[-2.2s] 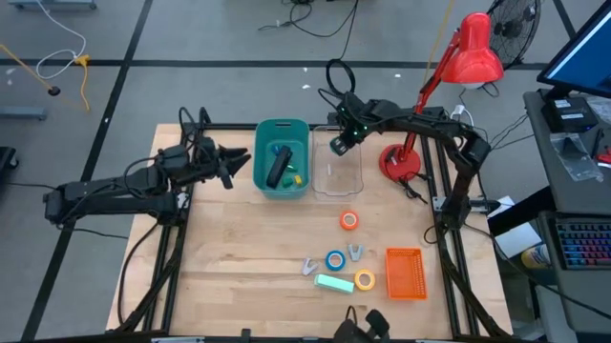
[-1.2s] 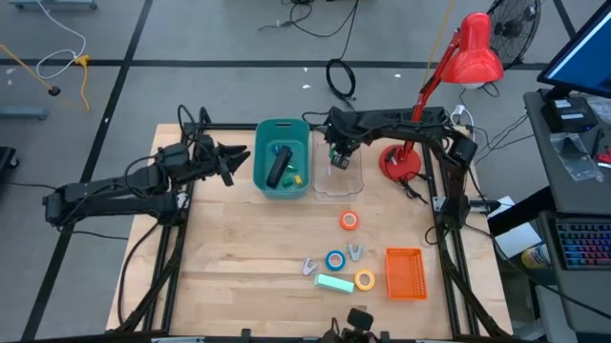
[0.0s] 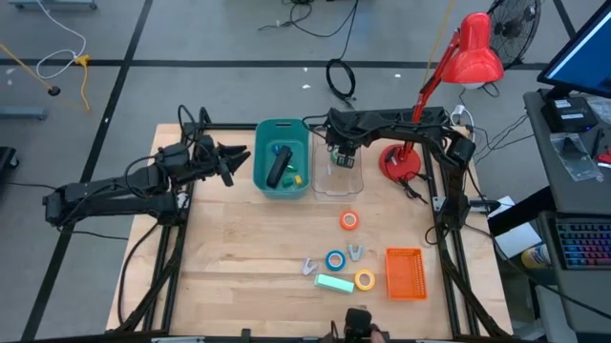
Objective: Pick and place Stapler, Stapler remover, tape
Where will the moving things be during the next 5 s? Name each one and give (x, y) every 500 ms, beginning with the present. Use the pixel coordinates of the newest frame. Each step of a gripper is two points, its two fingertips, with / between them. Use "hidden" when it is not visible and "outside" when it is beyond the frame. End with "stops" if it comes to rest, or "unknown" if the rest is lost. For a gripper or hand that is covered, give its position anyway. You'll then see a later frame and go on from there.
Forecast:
robot's left gripper: (247, 146)/(250, 152) (247, 147)/(250, 152) (249, 150)/(251, 155) (254, 173)/(253, 182) (236, 188)/(234, 199) (231, 199)/(228, 210) (227, 198)/(224, 208) stops
robot's right gripper: (344, 148)/(346, 141) (341, 147)/(343, 141) (364, 189)/(364, 184) (368, 219)/(368, 215) (363, 224)/(364, 221) (356, 213)/(362, 208) (355, 214)/(362, 210) (355, 217)/(362, 215) (355, 220)/(361, 218) (361, 216)/(362, 215) (355, 213)/(356, 213)

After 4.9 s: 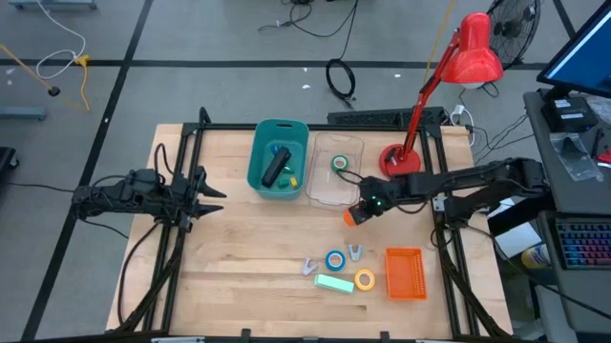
orange tape roll: (351, 216) (343, 222) (335, 187) (331, 177) (329, 176) (336, 183) stops
robot's right gripper: (357, 213)/(358, 213) (348, 219)/(349, 218) (334, 183)/(335, 183) (334, 162)/(334, 161) (334, 173)/(335, 172) (340, 178)/(341, 177) (341, 176)/(342, 175) (337, 178)/(337, 177) stops

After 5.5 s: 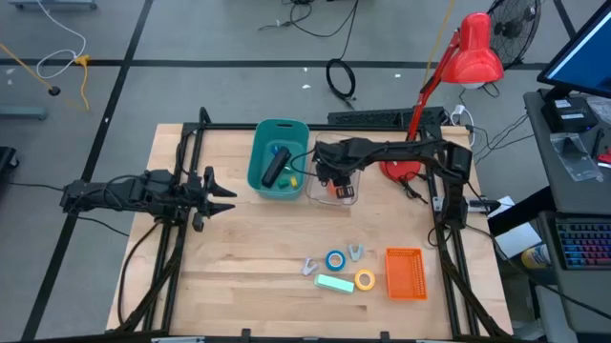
yellow tape roll: (364, 279) (364, 279) (364, 279) (364, 279) (364, 279) (364, 279) (364, 279) (365, 279) (369, 279) (358, 272) (330, 219)
robot's right gripper: (336, 179)/(335, 172) (333, 179)/(333, 174) (356, 237)/(356, 237) (374, 267)/(374, 267) (369, 272)/(369, 266) (368, 277)/(368, 265) (366, 278)/(367, 268) (366, 272)/(367, 268) (371, 279)/(371, 278) (358, 273)/(357, 271) (321, 221)/(321, 219)

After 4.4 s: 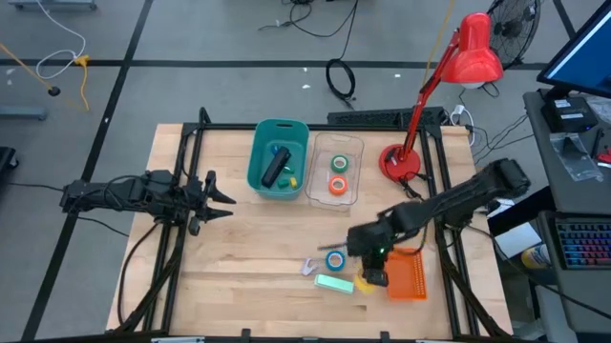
yellow tape roll: (364, 282) (336, 230) (320, 189) (323, 176) (324, 178) (325, 184) (325, 189) (323, 191) stops
robot's right gripper: (365, 278)/(365, 276) (327, 235)/(327, 233) (322, 177)/(323, 176) (325, 169)/(326, 167) (328, 174)/(329, 172) (328, 181)/(329, 179) (328, 185)/(329, 184) (324, 190)/(325, 187) (321, 190)/(323, 185) (322, 186)/(323, 181) (333, 214)/(333, 213)

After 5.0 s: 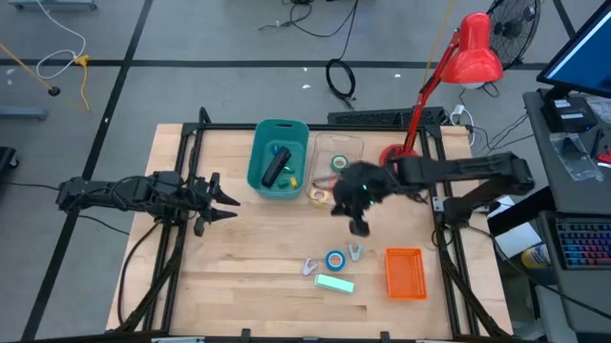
blue tape roll: (335, 260) (335, 260) (335, 260) (335, 260) (336, 258) (336, 254) (319, 227) (338, 203) (316, 162) (323, 160) (329, 164)
robot's left gripper: (240, 205)/(238, 215) (240, 205)/(238, 215) (240, 205)/(238, 215) (240, 205)/(238, 215) (240, 206)/(238, 215) (240, 206)/(238, 215) (241, 204)/(238, 214) (241, 202)/(239, 212) (241, 200)/(239, 210) (241, 191)/(241, 201) (241, 189)/(241, 198)
robot's right gripper: (333, 214)/(333, 213) (353, 246)/(353, 245) (347, 257)/(345, 250) (336, 256)/(335, 247) (335, 256)/(335, 246) (334, 247)/(334, 245) (317, 222)/(317, 220) (331, 197)/(329, 195) (315, 156)/(316, 154) (323, 154)/(324, 152) (330, 159)/(330, 157)

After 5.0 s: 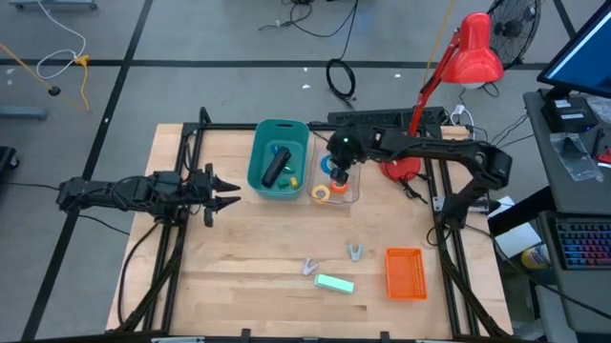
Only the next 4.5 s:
robot's right gripper: (330, 159)/(330, 157) (330, 166)/(331, 164) (326, 164)/(326, 162) (325, 161)/(326, 159) (325, 165)/(325, 163) (322, 166)/(323, 161) (323, 156)/(324, 150) (337, 179)/(337, 179) (346, 213)/(346, 213) (346, 255)/(346, 255)

